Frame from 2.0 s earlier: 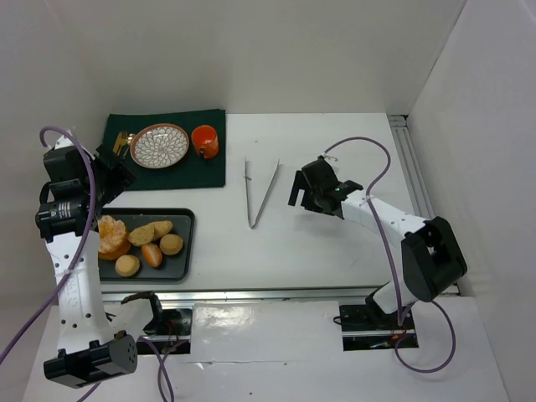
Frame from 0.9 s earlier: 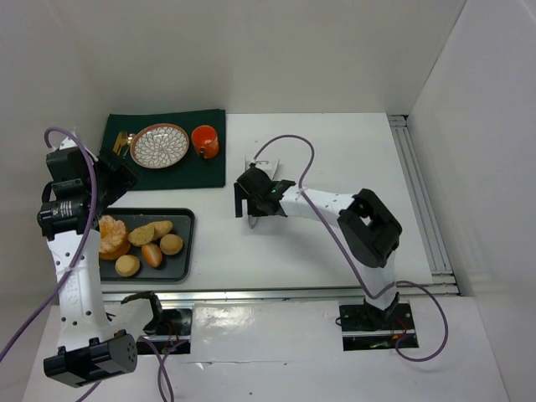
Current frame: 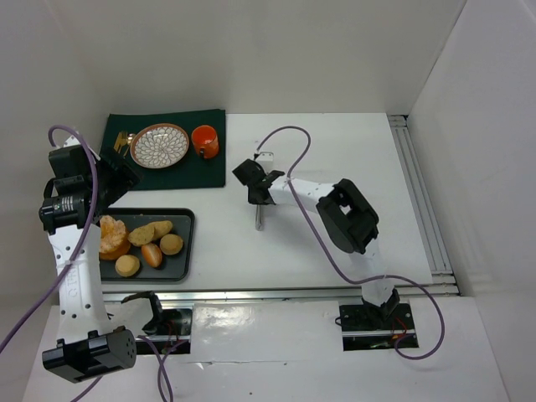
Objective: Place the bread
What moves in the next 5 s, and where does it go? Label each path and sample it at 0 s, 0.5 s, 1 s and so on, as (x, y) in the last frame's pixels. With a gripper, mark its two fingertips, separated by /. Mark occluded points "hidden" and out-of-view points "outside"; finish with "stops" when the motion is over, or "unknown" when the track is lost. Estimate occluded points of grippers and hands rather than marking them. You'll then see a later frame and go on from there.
metal tongs: (259, 194) (250, 190) (222, 223) (200, 237) (197, 244) (200, 238) (193, 196) (183, 159) (178, 161) (181, 168) (199, 211)
small round bun: (172, 244) (172, 244) (172, 244) (172, 244) (172, 244) (176, 238) (169, 187) (158, 141) (156, 149) stops
robot's left gripper: (120, 190)/(141, 172) (122, 189)/(143, 172) (125, 189)/(145, 172) (125, 189)/(145, 172) (125, 189)/(145, 172) (121, 184)/(141, 167) (111, 171)/(131, 152) (111, 176)/(130, 156) (109, 178)/(129, 157) (111, 184)/(130, 163) (109, 184)/(129, 163)
robot's right gripper: (258, 197)/(263, 198) (252, 194)/(256, 193) (220, 239)/(226, 233) (201, 244)/(211, 235) (198, 252)/(210, 240) (201, 245)/(209, 237) (197, 189)/(206, 183) (184, 165)/(192, 161) (176, 167)/(188, 160) (184, 171)/(195, 164) (206, 238)/(215, 229)

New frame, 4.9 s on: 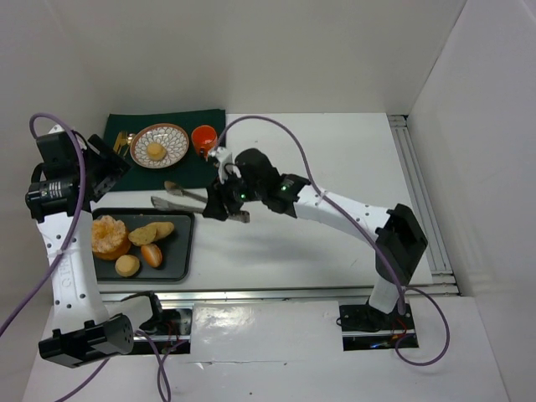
metal tongs: (199, 204) (196, 236) (197, 250) (208, 231) (215, 204) (203, 174) (195, 165) (193, 175) (196, 255) (197, 267) (195, 261)
oval orange bread roll: (152, 255) (152, 255) (155, 247) (168, 224) (177, 191) (175, 158) (176, 151) (176, 145) stops
bread slice with brown crust: (142, 235) (142, 235) (143, 237) (145, 244) (147, 253) (148, 261) stops
robot's right gripper: (203, 215)/(212, 205) (202, 258)/(210, 250) (194, 261)/(204, 254) (200, 259)/(206, 254) (219, 210)/(226, 206) (193, 169)/(200, 166) (190, 169)/(203, 165) (192, 178)/(202, 173) (198, 266)/(204, 256) (200, 272)/(208, 261) (198, 266)/(202, 261)

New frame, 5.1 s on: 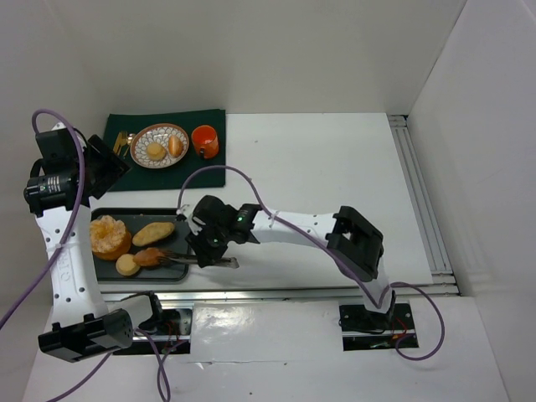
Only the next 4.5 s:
metal tongs: (195, 260) (204, 210) (197, 174) (192, 156) (187, 155) (184, 155) (182, 151) (253, 148) (283, 181) (271, 189)
bread slice with brown crust: (150, 257) (157, 194) (164, 155) (162, 132) (156, 132) (158, 135) stops
robot's left gripper: (112, 182)/(129, 164) (113, 182)/(131, 164) (116, 184)/(134, 166) (116, 184)/(133, 166) (116, 184)/(133, 166) (116, 184)/(134, 166) (118, 184)/(135, 166) (122, 183)/(139, 166) (125, 186)/(141, 169) (125, 188)/(145, 167)
robot's right gripper: (200, 265)/(204, 259) (207, 205)/(212, 200) (194, 177)/(199, 174) (194, 163)/(201, 161) (184, 159)/(192, 156) (182, 161)/(193, 157) (179, 157)/(190, 152) (241, 153)/(254, 150) (279, 184)/(294, 186) (267, 167)/(294, 172)

